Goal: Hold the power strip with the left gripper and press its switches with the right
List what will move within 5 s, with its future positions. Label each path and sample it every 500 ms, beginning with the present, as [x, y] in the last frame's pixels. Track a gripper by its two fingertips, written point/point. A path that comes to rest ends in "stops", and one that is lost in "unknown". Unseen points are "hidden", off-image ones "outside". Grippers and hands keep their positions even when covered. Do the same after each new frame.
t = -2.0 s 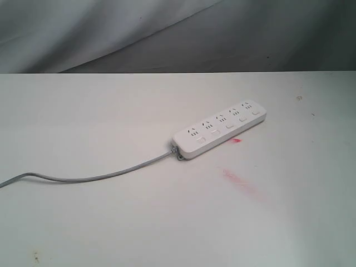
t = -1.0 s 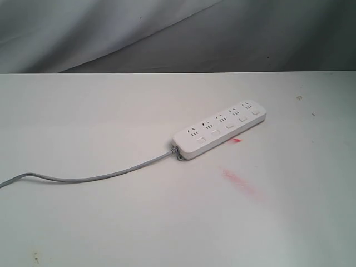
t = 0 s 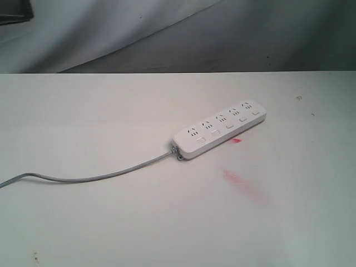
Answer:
robot's left gripper: [57, 4]/[57, 4] [165, 84]/[165, 84] [220, 134]/[220, 134] [221, 148]/[221, 148] [220, 153]/[220, 153] stops
robot's right gripper: outside [306, 35]/[306, 35] [268, 93]/[268, 93] [259, 96]/[259, 96] [256, 107]/[256, 107] [255, 112]/[255, 112] [249, 106]/[249, 106] [250, 104]/[250, 104] [250, 108]/[250, 108] [250, 109]/[250, 109] [253, 111]/[253, 111]

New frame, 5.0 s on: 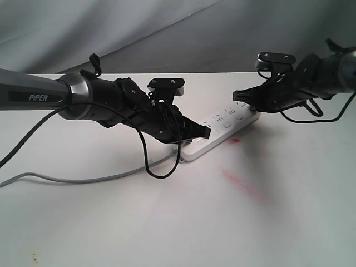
robot's right gripper: [253, 111]/[253, 111] [248, 115]/[248, 115] [242, 117]/[242, 117] [242, 115]/[242, 115] [236, 114]/[236, 114] [230, 112]/[230, 112] [229, 118]/[229, 118] [232, 117]/[232, 117] [231, 121]/[231, 121] [230, 117]/[230, 117] [225, 108]/[225, 108]

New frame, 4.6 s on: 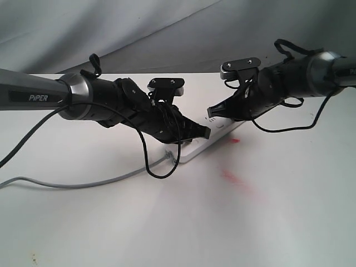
robot's left gripper: [220, 152]/[220, 152] [220, 152]/[220, 152] [220, 152]/[220, 152] [220, 152]/[220, 152] [220, 152]/[220, 152] [220, 152]/[220, 152] [220, 152]/[220, 152] [220, 152]/[220, 152] [225, 102]/[225, 102] [190, 82]/[190, 82] [132, 77]/[132, 77]
robot's right gripper: [231, 115]/[231, 115] [222, 109]/[222, 109] [220, 122]/[220, 122] [215, 125]/[215, 125] [215, 130]/[215, 130] [218, 130]/[218, 130] [219, 124]/[219, 124] [231, 98]/[231, 98] [261, 60]/[261, 60] [313, 68]/[313, 68] outside

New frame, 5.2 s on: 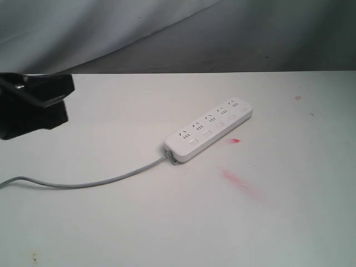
robot's left gripper: [100, 86]/[100, 86] [17, 115]/[17, 115] outside outside outside outside outside outside stops

